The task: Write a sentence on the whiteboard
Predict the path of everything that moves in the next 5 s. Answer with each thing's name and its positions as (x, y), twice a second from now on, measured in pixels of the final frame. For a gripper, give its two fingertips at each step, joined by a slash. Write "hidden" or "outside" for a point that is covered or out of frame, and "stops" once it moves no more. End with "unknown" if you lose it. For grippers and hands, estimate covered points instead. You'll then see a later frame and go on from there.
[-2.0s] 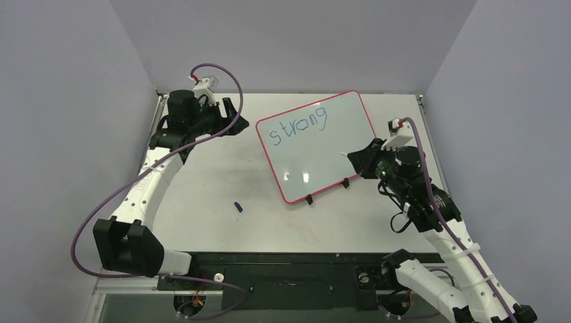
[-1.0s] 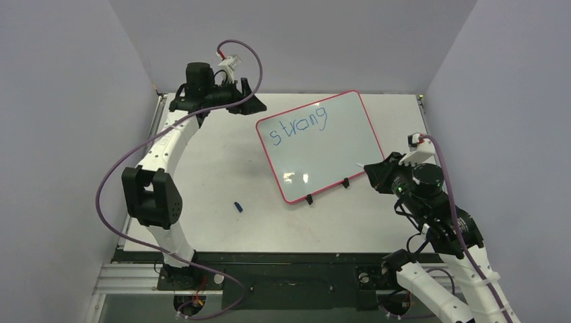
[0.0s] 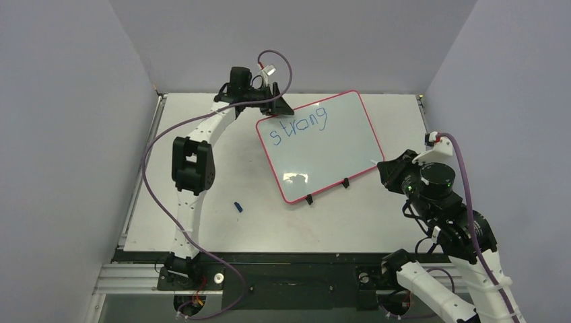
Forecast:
red-framed whiteboard: (320, 145) (320, 145) (319, 145) (319, 147) (320, 152) (317, 154) (317, 154) stops
white marker with blue ink: (379, 164) (379, 164) (378, 164) (379, 167) (377, 166) (369, 164) (345, 165) (322, 166) (303, 169) (297, 169) (293, 168)
robot's left gripper: (289, 113)/(294, 112) (297, 115)/(299, 114) (296, 117)/(297, 117) (295, 121)/(296, 121) (296, 126)/(297, 126) (294, 127)/(295, 127) stops
robot's right gripper: (379, 163)/(382, 164) (379, 163)/(382, 164) (378, 163)/(382, 164) (379, 166)/(382, 167) (378, 165)/(382, 166) (369, 161)/(372, 162) (346, 158)/(349, 158) (323, 167)/(326, 166) (300, 169)/(303, 168) (294, 168)/(297, 167) (293, 167)/(296, 165)

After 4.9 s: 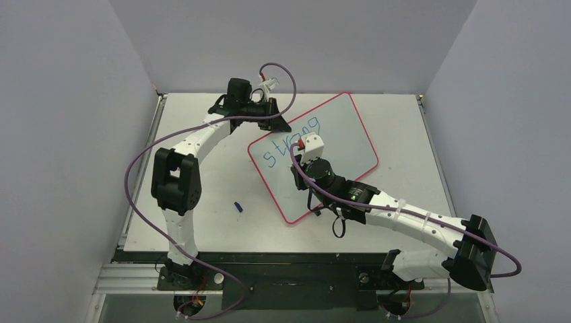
white marker with blue ink: (294, 169) (291, 166) (286, 164) (283, 163) (280, 162) (278, 166) (280, 172) (281, 179) (285, 178) (293, 168) (295, 167)
robot's right gripper: (292, 167)/(295, 166) (292, 166)/(295, 165) (285, 165)/(288, 164) (282, 164)/(285, 163) (278, 162)/(281, 161) (275, 164)/(278, 162) (279, 174)/(282, 172) (284, 176)/(287, 175) (275, 185)/(278, 183) (285, 174)/(288, 173) (295, 165)/(298, 164)

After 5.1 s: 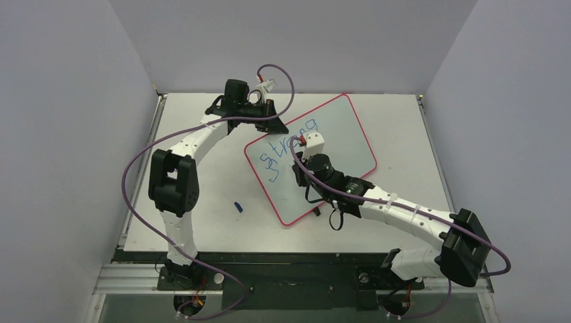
white marker with blue ink: (294, 167) (291, 166) (286, 164) (285, 167) (287, 178) (291, 186) (289, 172) (284, 164) (283, 161) (287, 163) (288, 168)
robot's right gripper: (294, 166)/(297, 165) (292, 168)/(295, 167) (286, 164)/(288, 163) (283, 163)/(286, 162) (286, 176)/(289, 175) (293, 191)/(296, 190) (288, 171)/(291, 170) (284, 167)/(287, 166) (283, 160)/(286, 159) (288, 164)/(291, 163) (289, 167)/(292, 167)

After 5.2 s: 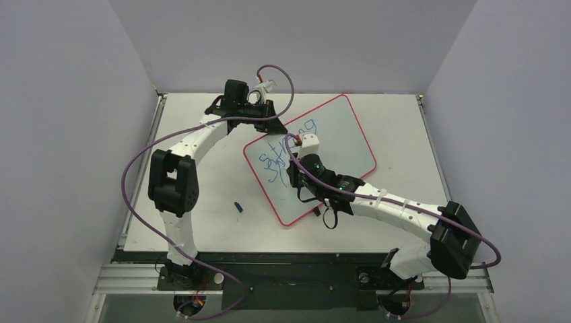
white marker with blue ink: (288, 170) (291, 167) (298, 162) (297, 161) (294, 163) (293, 164) (295, 168) (300, 174) (295, 160) stops
robot's right gripper: (288, 170)/(291, 170) (290, 171)/(293, 170) (303, 157)/(306, 157) (296, 162)/(299, 162) (294, 164)/(296, 163) (293, 164)/(296, 163) (296, 169)/(299, 169) (301, 178)/(304, 178) (295, 157)/(298, 156) stops

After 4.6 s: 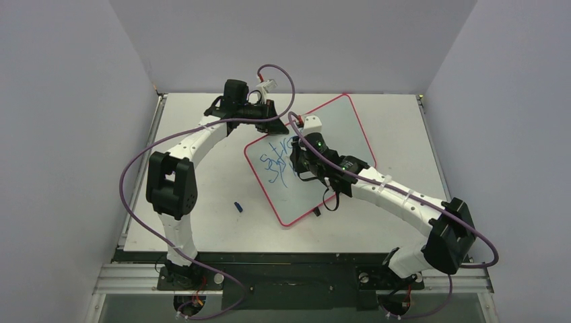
white marker with blue ink: (291, 157) (291, 159) (293, 159) (295, 158) (298, 156) (301, 159) (304, 166) (305, 169) (303, 162) (304, 154) (316, 152)
robot's right gripper: (292, 157)/(295, 156) (291, 158)/(294, 157) (293, 160)/(296, 160) (300, 160)/(303, 160) (300, 155)/(303, 155) (300, 157)/(303, 157) (306, 168)/(309, 167) (307, 170)/(310, 169) (301, 160)/(304, 160) (304, 153)/(307, 153) (316, 147)/(320, 147)

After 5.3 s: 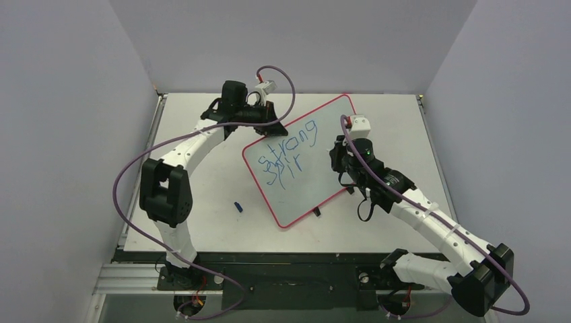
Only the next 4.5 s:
white marker with blue ink: (331, 153) (335, 156) (331, 158) (325, 159) (311, 159) (307, 156) (307, 159) (311, 164) (314, 166) (308, 157)
robot's right gripper: (331, 152)/(334, 152) (335, 154)/(338, 154) (335, 156)/(338, 156) (325, 158)/(327, 157) (310, 159)/(313, 158) (307, 156)/(310, 156) (307, 156)/(310, 155) (312, 164)/(315, 164) (315, 165)/(318, 164) (307, 153)/(310, 152)

